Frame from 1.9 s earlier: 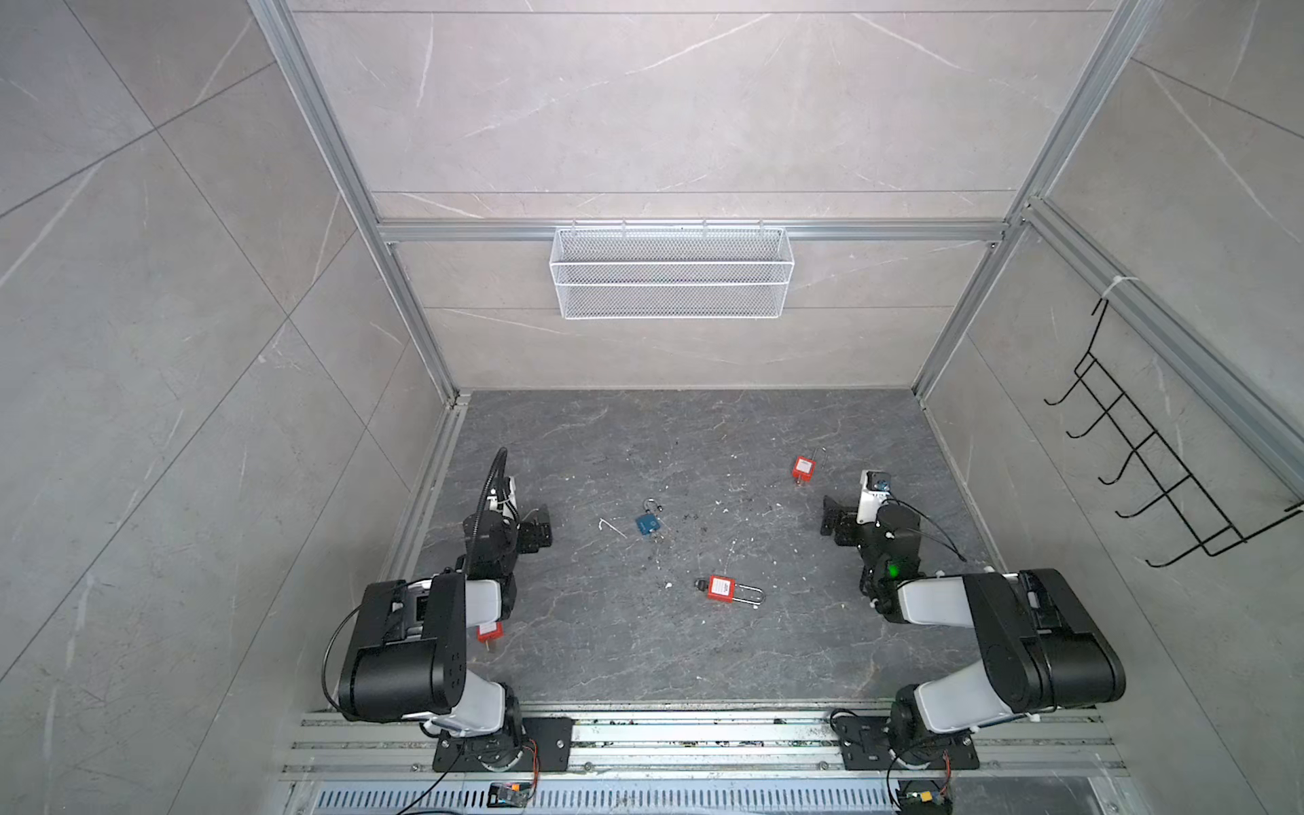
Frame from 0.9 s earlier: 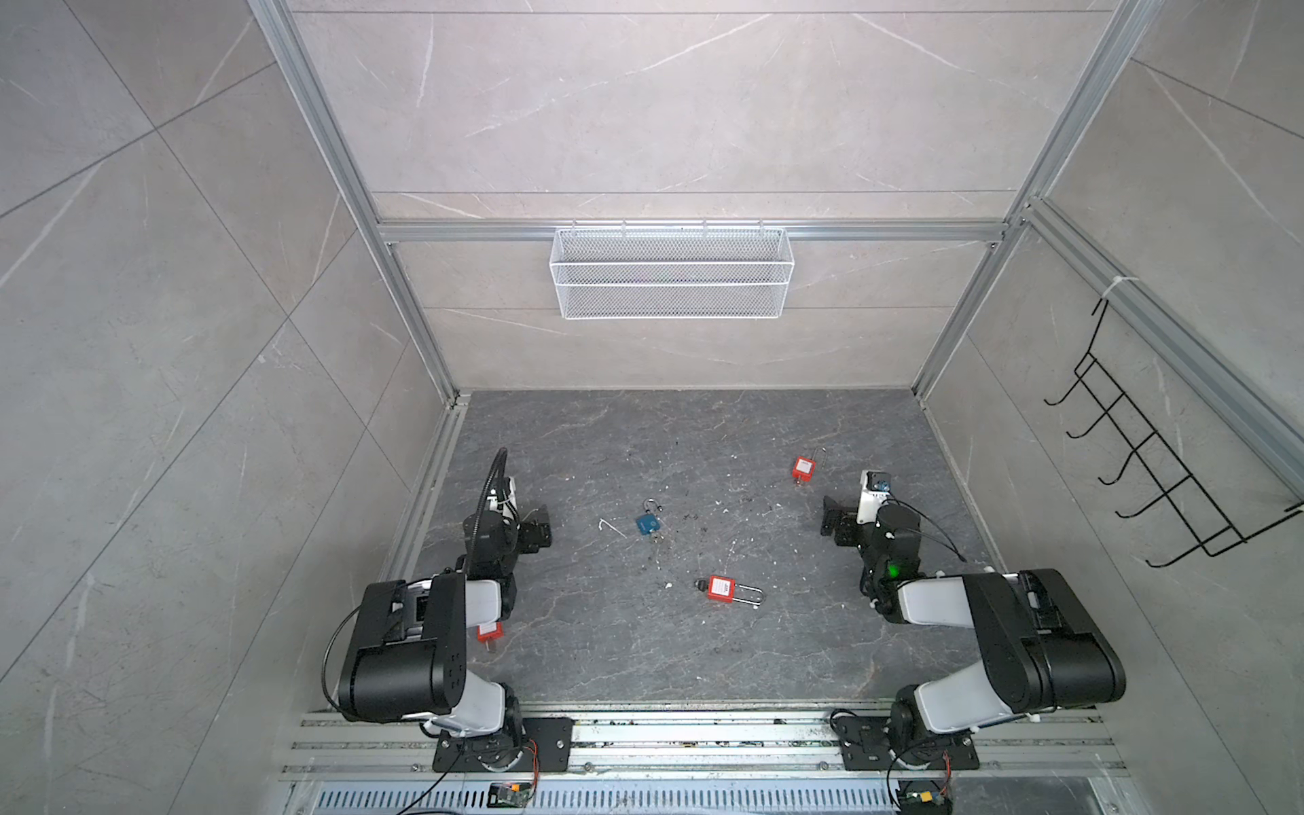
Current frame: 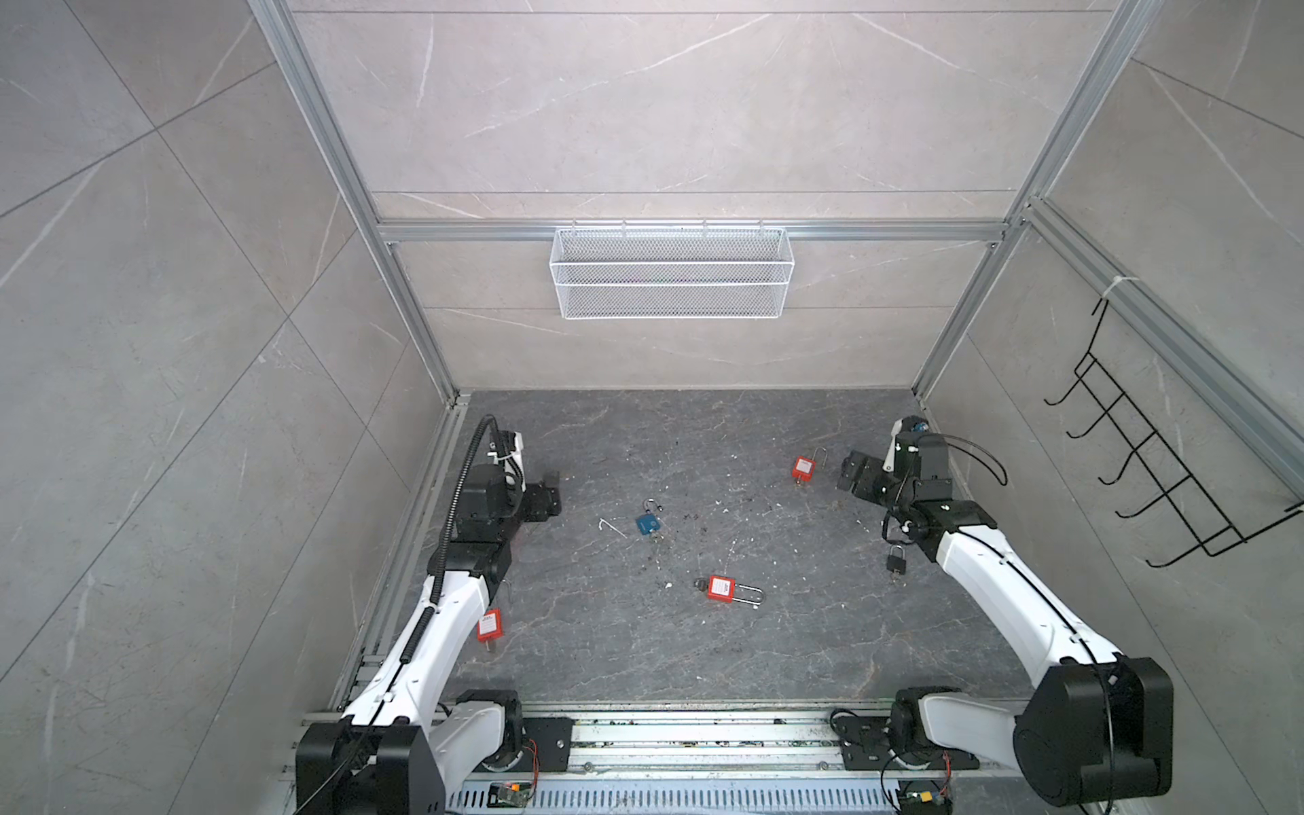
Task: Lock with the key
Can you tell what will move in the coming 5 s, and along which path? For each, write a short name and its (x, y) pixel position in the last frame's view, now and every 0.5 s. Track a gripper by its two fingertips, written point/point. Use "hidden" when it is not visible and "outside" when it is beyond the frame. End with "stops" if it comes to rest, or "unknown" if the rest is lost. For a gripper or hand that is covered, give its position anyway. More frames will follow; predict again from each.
robot's left gripper: (511, 475)/(556, 474) (587, 490)/(626, 497) (600, 482)/(638, 488) (603, 475)/(641, 481) (603, 476)/(640, 483) (603, 478)/(641, 484) (604, 480)/(642, 487) (604, 482)/(641, 489) (604, 483)/(641, 490) (606, 481)/(643, 489) (629, 501)/(650, 512)
robot's right gripper: (846, 462)/(893, 478) (855, 537)/(896, 558) (877, 554)/(911, 574) (882, 556)/(910, 574) (882, 557)/(906, 571) (880, 557)/(901, 569) (887, 555)/(909, 566) (882, 558)/(903, 569) (883, 560)/(899, 567) (824, 538)/(839, 538) (755, 539)/(763, 529)

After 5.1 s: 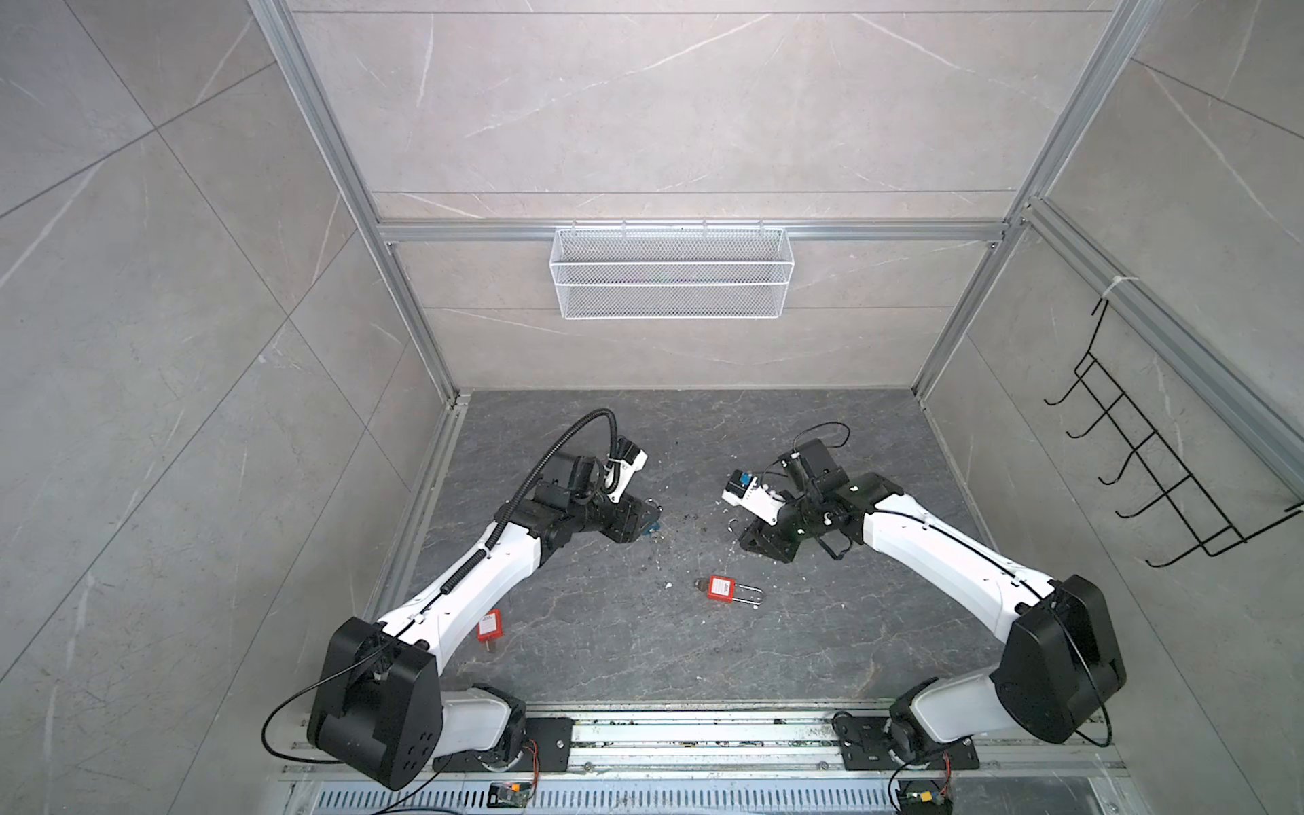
robot's left gripper: (637, 502)/(657, 514) (671, 518)/(683, 534) (686, 523)/(695, 536) (683, 521)/(695, 536) (689, 512)/(704, 525) (697, 511)/(712, 520) (697, 517)/(707, 524) (700, 522)/(706, 528) (703, 520)/(705, 522) (707, 526)/(708, 527) (712, 529)/(712, 530)
robot's right gripper: (744, 545)/(751, 533) (718, 550)/(721, 533) (712, 551)/(714, 534) (714, 538)/(717, 520) (711, 530)/(715, 512) (712, 530)/(717, 513) (716, 531)/(720, 513) (716, 532)/(719, 514) (715, 535)/(719, 517) (717, 540)/(721, 520) (748, 541)/(755, 509)

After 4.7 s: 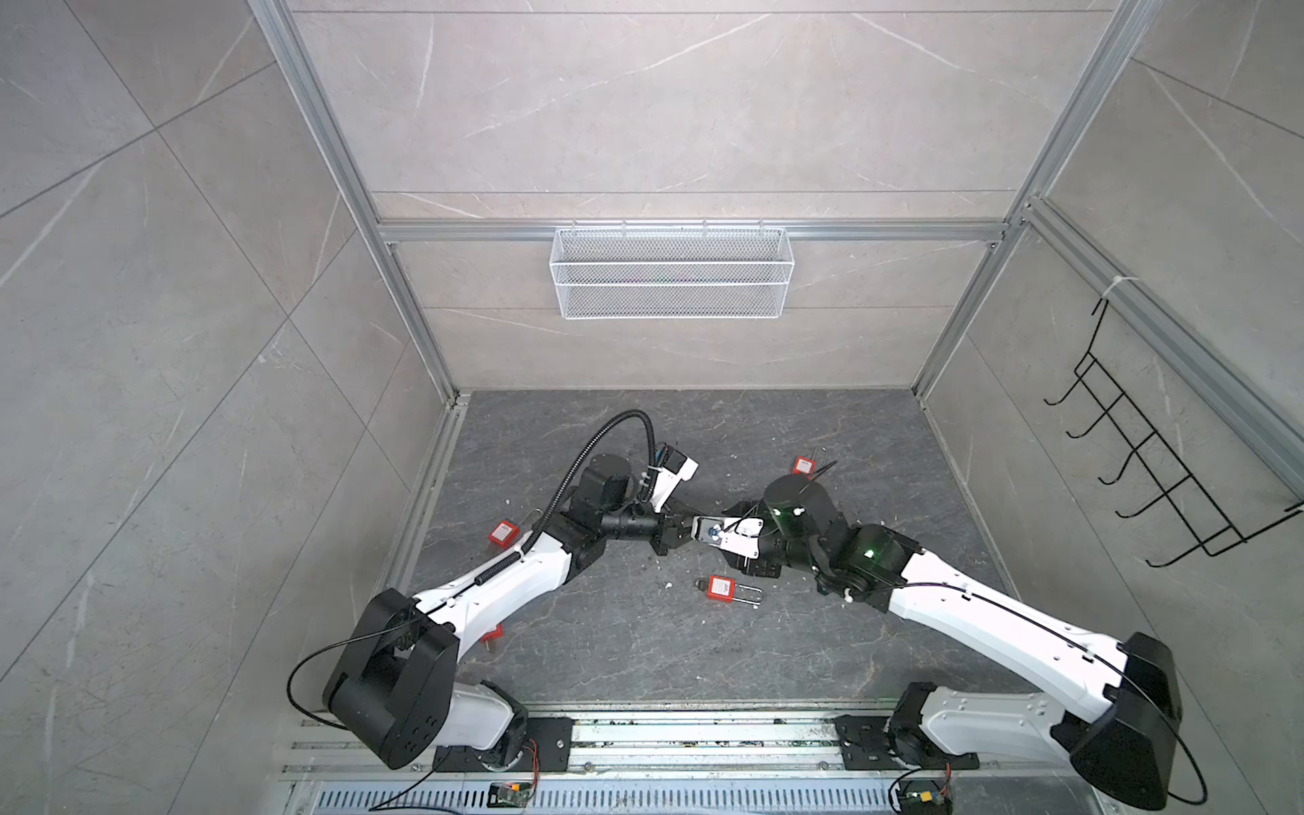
small black padlock: hidden hidden (726, 529) (727, 533) (725, 538) (721, 544) (721, 544) (721, 546) (723, 548) (723, 554) (724, 559)
robot's left gripper: (711, 524)/(712, 525) (712, 529)/(712, 530) (713, 533)/(713, 534) (717, 532)/(717, 534) (714, 536)/(715, 542) (710, 537)/(711, 549) (711, 546)/(711, 548) (713, 549)/(713, 553) (714, 553)/(714, 554) stops
robot's right gripper: (719, 544)/(724, 514) (755, 550)/(759, 519) (743, 552)/(745, 529) (736, 548)/(737, 534) (735, 551)/(735, 544) (737, 557)/(737, 550) stops

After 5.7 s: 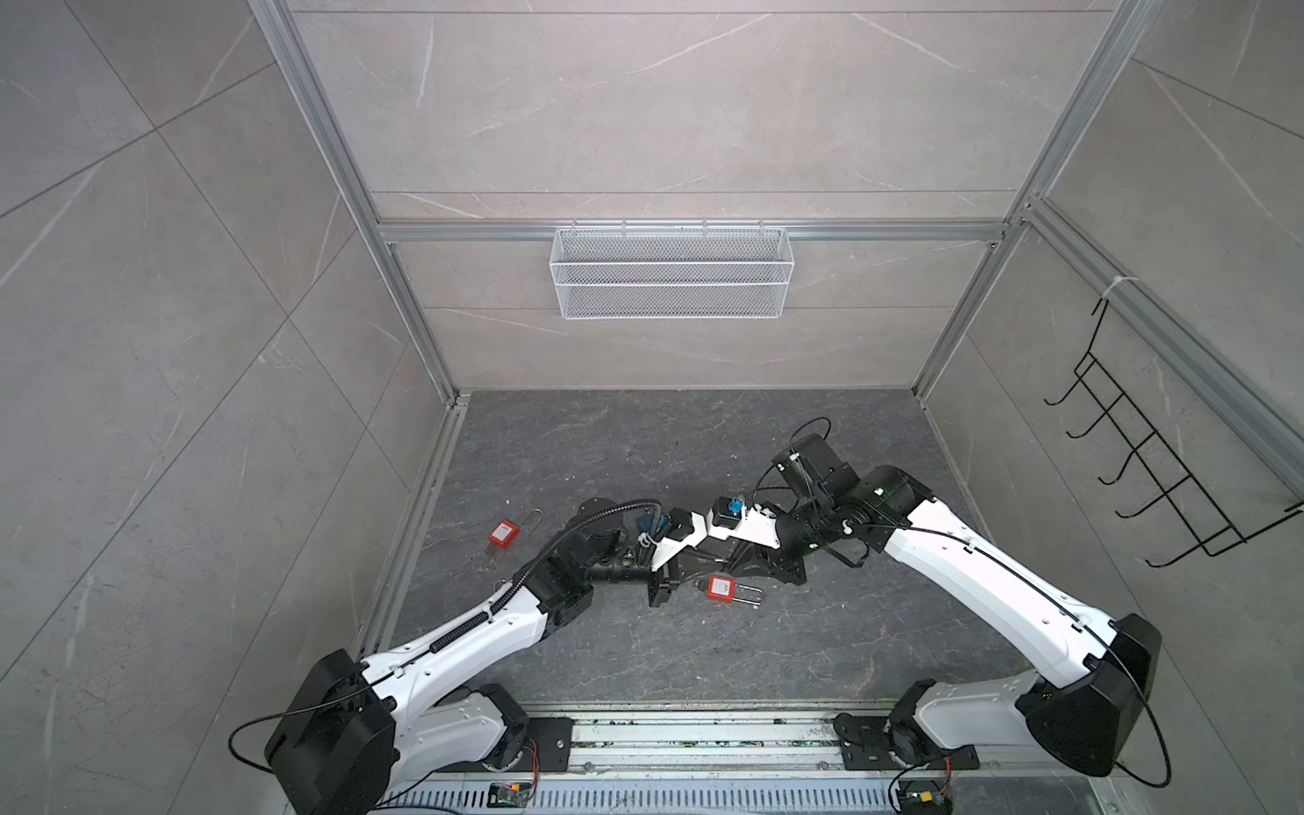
small black padlock: (725, 566) (725, 573) (723, 581) (723, 581) (725, 582) (725, 581) (725, 580) (727, 582) (722, 565) (715, 542) (716, 549)
robot's left gripper: (719, 568)/(719, 568) (710, 573)/(710, 574) (707, 581)/(707, 582) (709, 580)/(709, 581) (712, 579)/(712, 580) (712, 578)/(712, 579) (712, 578)/(712, 579) (712, 581)/(712, 581) (709, 573)/(709, 573) (710, 535)/(710, 535) (699, 544)/(699, 545)
robot's right gripper: (730, 573)/(729, 563) (758, 573)/(760, 546) (757, 590)/(759, 571) (752, 590)/(752, 575) (744, 590)/(744, 585) (744, 596)/(743, 580) (745, 592)/(745, 579) (744, 587)/(744, 586) (760, 591)/(760, 591) (781, 569)/(781, 569) (788, 560)/(788, 559)

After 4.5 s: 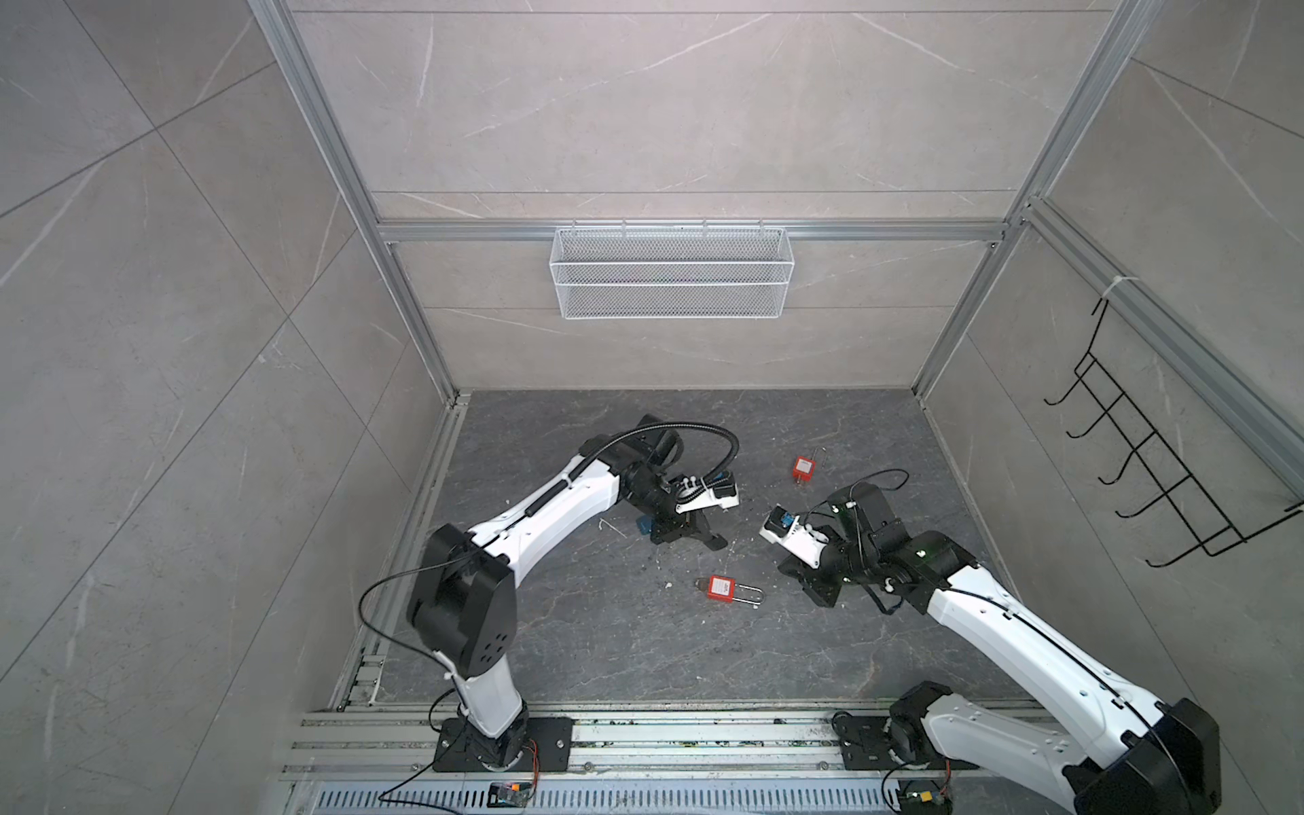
robot's left gripper: (710, 535)/(710, 535) (699, 544)/(699, 545) (719, 548)/(719, 548) (719, 534)/(719, 539) (713, 504)/(715, 516) (655, 477)/(664, 486) (633, 520)/(644, 529) (635, 526)/(646, 533) stops
robot's right gripper: (781, 569)/(781, 569) (788, 560)/(788, 559) (791, 563)/(791, 563) (780, 564)/(780, 564) (771, 559)/(772, 559) (735, 560)/(737, 559) (729, 532)/(730, 532) (729, 541)/(742, 538) (708, 550)/(730, 537) stops

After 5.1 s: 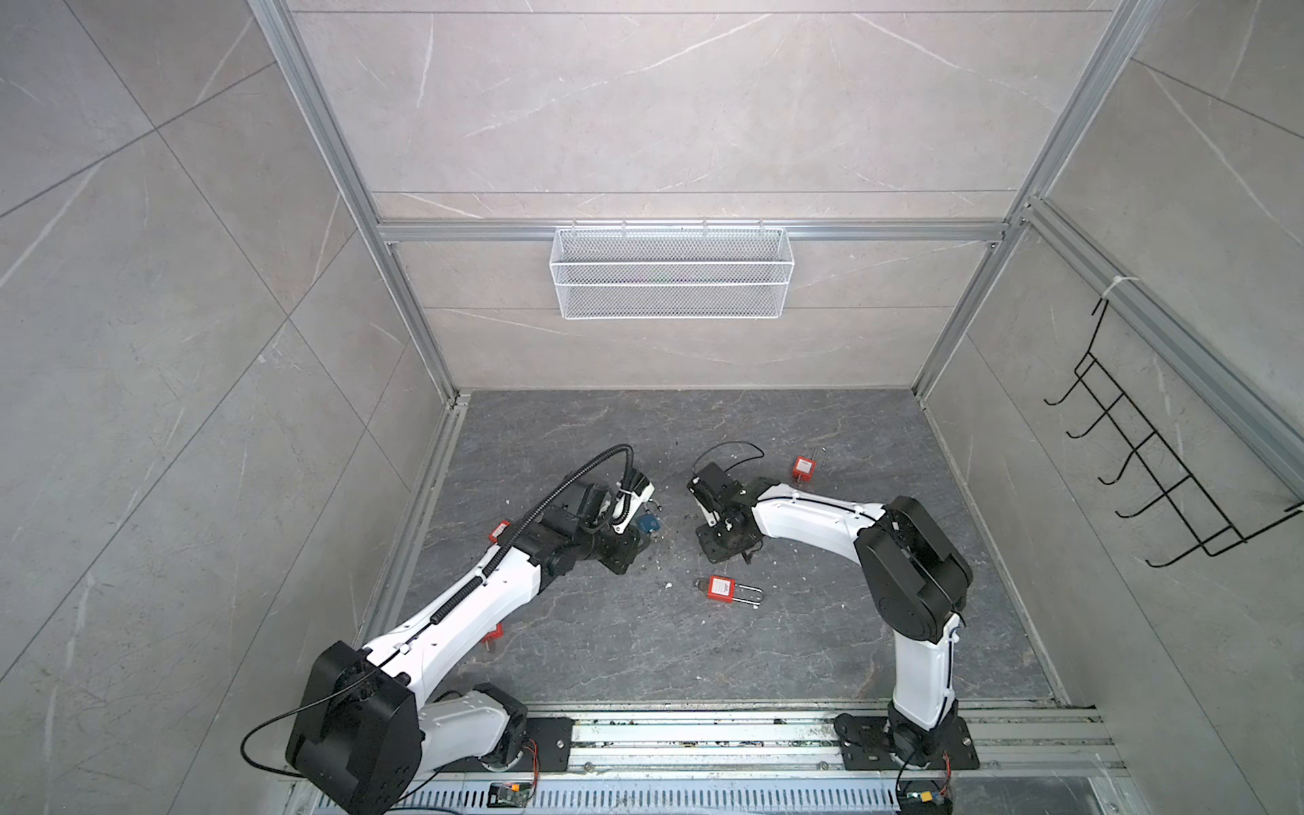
robot's right gripper: (710, 551)/(728, 542) (709, 543)/(731, 536) (723, 534)/(753, 542) (719, 560)/(742, 592) (719, 572)/(734, 607) (720, 575)/(734, 607) (717, 567)/(732, 600) (712, 567)/(727, 601) (711, 573)/(728, 601) (716, 581)/(743, 594) (719, 576)/(752, 594)

